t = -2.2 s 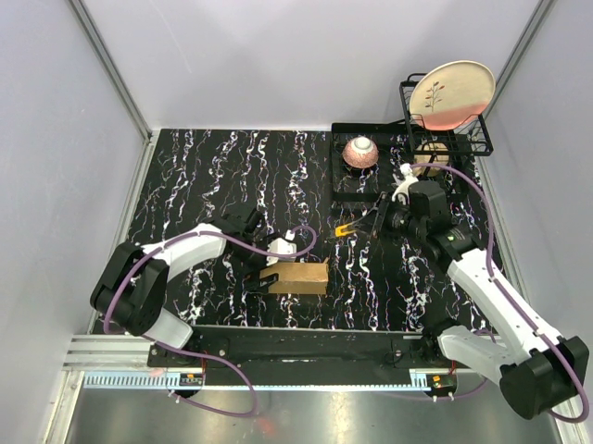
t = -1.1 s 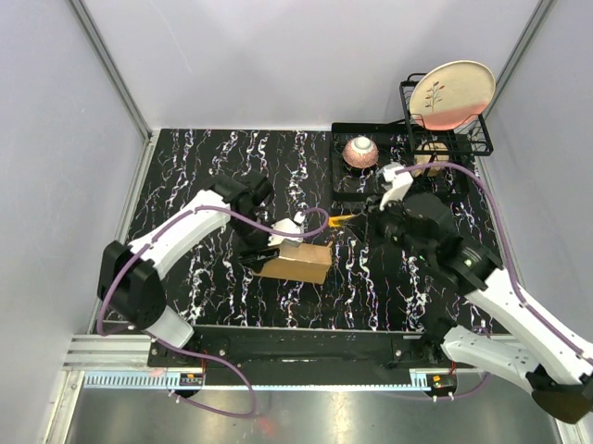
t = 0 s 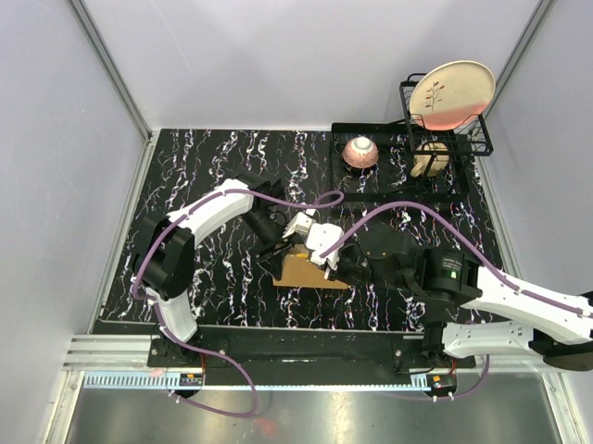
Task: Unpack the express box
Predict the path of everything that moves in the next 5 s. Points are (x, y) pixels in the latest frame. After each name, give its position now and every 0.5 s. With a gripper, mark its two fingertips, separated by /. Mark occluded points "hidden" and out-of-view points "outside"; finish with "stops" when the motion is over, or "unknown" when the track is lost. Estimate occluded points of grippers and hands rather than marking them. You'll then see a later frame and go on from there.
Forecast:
brown cardboard box: (310, 271) (310, 273) (310, 275) (310, 275) (310, 275) (308, 275) (306, 276) (305, 275) (306, 275) (302, 275) (285, 267)
left gripper: (280, 279)/(295, 258) (279, 281)/(295, 260) (279, 282)/(295, 262) (279, 282)/(295, 262) (279, 282)/(295, 262) (277, 283)/(293, 262) (274, 284)/(291, 263) (273, 285)/(290, 262) (274, 286)/(289, 262) (271, 286)/(287, 262) (254, 277)/(269, 255)
right gripper: (317, 257)/(315, 265) (314, 261)/(312, 269) (311, 265)/(310, 273) (312, 265)/(310, 272) (312, 265)/(310, 272) (306, 269)/(304, 276) (298, 274)/(296, 282) (300, 278)/(298, 286) (306, 282)/(304, 289) (308, 279)/(306, 286) (322, 277)/(318, 283)

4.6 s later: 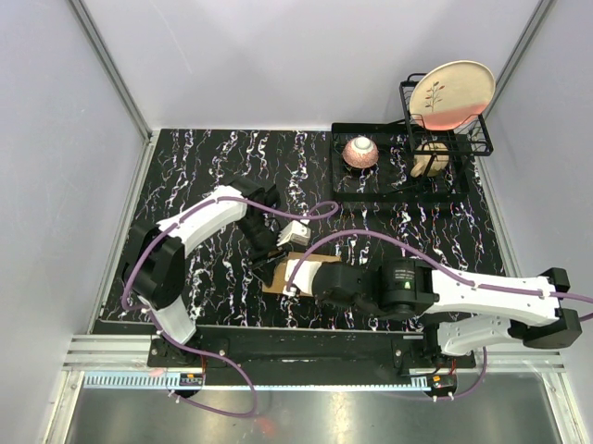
brown cardboard box: (301, 275) (278, 264) (279, 248) hidden (252, 239) (262, 236) (273, 232) (279, 231) (284, 234) stops
yellow utility knife: hidden hidden (328, 272) (337, 287) (349, 272) (347, 250) (344, 239) (338, 240) (327, 230) (326, 229) (325, 222)
left gripper: (271, 286)/(286, 262) (248, 273)/(262, 253) (253, 256)/(261, 237) (244, 250)/(249, 231) (247, 250)/(257, 232) (257, 246)/(271, 229) (266, 242)/(282, 226) stops
right gripper: (309, 277)/(307, 285) (327, 277)/(322, 282) (335, 277)/(330, 282) (344, 289)/(339, 294) (354, 274)/(347, 277) (352, 254)/(345, 256) (348, 243)/(341, 245) (343, 242)/(337, 245) (333, 231)/(328, 237) (332, 230)/(327, 236) (330, 225)/(325, 230)

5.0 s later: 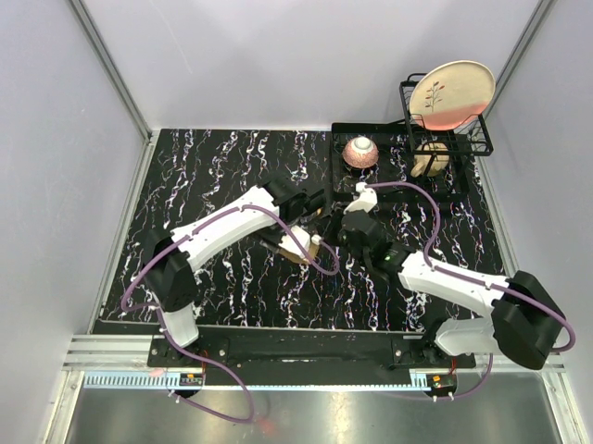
brown cardboard box: (286, 237) (295, 236) (297, 238) (302, 237) (295, 233) (281, 235) (277, 248) (261, 257) (263, 259) stops
yellow utility knife: (325, 221) (337, 204) (333, 207) (335, 204) (332, 193) hidden hidden (348, 221) (351, 223) (353, 228) (341, 241)
left gripper: (268, 245)/(283, 226) (271, 242)/(283, 222) (272, 244)/(284, 225) (273, 241)/(286, 222) (264, 237)/(277, 219) (261, 240)/(275, 222) (265, 253)/(277, 234) (257, 264)/(262, 243) (262, 267)/(264, 245) (270, 266)/(269, 243) (275, 253)/(281, 234)
right gripper: (330, 224)/(325, 229) (339, 206)/(335, 212) (336, 210)/(331, 215) (339, 209)/(332, 212) (337, 202)/(329, 204) (324, 216)/(318, 221) (328, 231)/(322, 235) (352, 230)/(345, 232) (355, 231)/(348, 234) (357, 236)/(351, 240) (346, 248)/(342, 255)

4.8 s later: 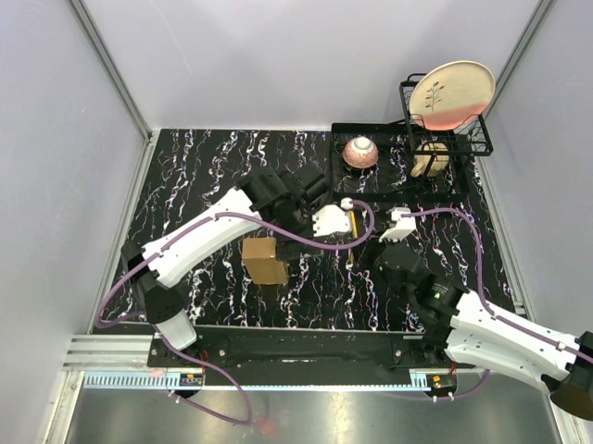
yellow utility knife: (352, 236) (314, 252) (315, 269) (322, 268) (329, 266) (336, 264) (335, 260) (335, 249) (332, 235) (328, 233) (327, 235)
left gripper: (280, 258)/(279, 237) (262, 240)/(285, 228) (253, 273)/(284, 269) (272, 273)/(295, 265) (292, 273)/(307, 260) (309, 271)/(316, 255) (309, 266)/(316, 253) (312, 255)/(315, 243) (311, 247)/(312, 233) (304, 247)/(308, 232) (294, 239)/(303, 225)
right gripper: (357, 246)/(352, 253) (321, 252)/(318, 260) (323, 268)/(319, 275) (327, 266)/(322, 274) (331, 263)/(326, 272) (335, 260)/(329, 269) (340, 248)/(330, 266) (355, 232)/(338, 264) (342, 215)/(324, 252) (313, 211)/(304, 239) (311, 221)/(306, 236)

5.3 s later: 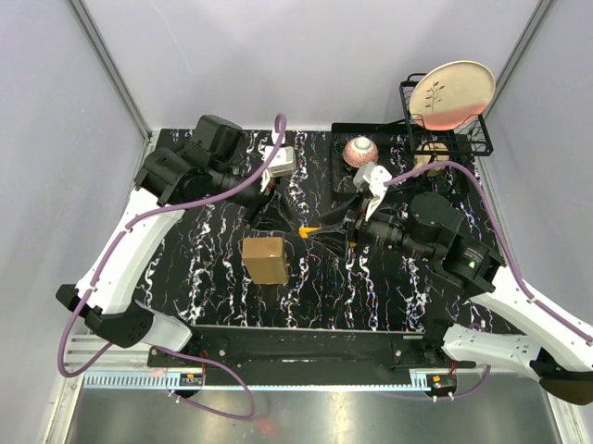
brown cardboard box: (265, 261) (265, 261) (265, 261) (265, 261) (266, 261) (267, 261) (268, 261) (279, 244) (293, 223) stops
yellow utility knife: (327, 236) (334, 233) (334, 236) (333, 235) (333, 236) (332, 237) (331, 238) (329, 222) (326, 202) (313, 204) (303, 206)
left gripper: (288, 230)/(298, 219) (233, 264)/(266, 249) (233, 265)/(268, 255) (236, 260)/(271, 249) (243, 262)/(273, 248) (249, 263)/(275, 246) (255, 264)/(277, 245) (265, 249)/(279, 226) (276, 229)/(281, 203) stops
right gripper: (317, 225)/(311, 235) (325, 227)/(321, 234) (326, 229)/(321, 236) (325, 229)/(320, 235) (325, 230)/(320, 237) (324, 231)/(319, 238) (323, 233)/(319, 239) (326, 218)/(321, 225) (330, 199)/(324, 208) (314, 201)/(307, 208) (301, 202)/(294, 208)

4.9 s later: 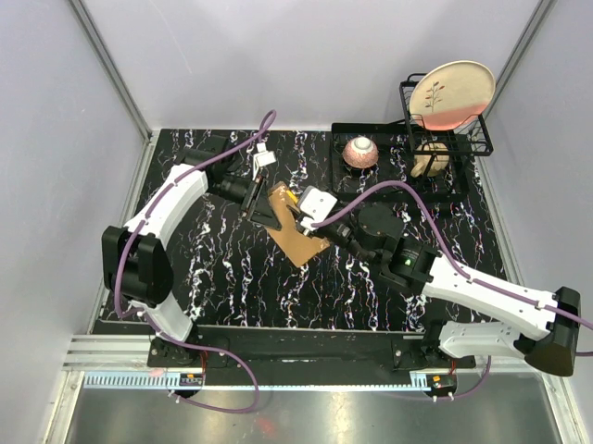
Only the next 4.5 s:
yellow utility knife: (303, 206) (301, 207) (299, 207) (301, 209) (303, 212) (311, 215) (310, 210) (302, 213) stops
right gripper: (301, 202)/(294, 208) (301, 203)/(293, 210) (300, 204)/(293, 211) (304, 208)/(297, 215) (308, 213)/(301, 219) (317, 216)/(310, 223) (320, 216)/(313, 223) (307, 215)/(299, 222) stops

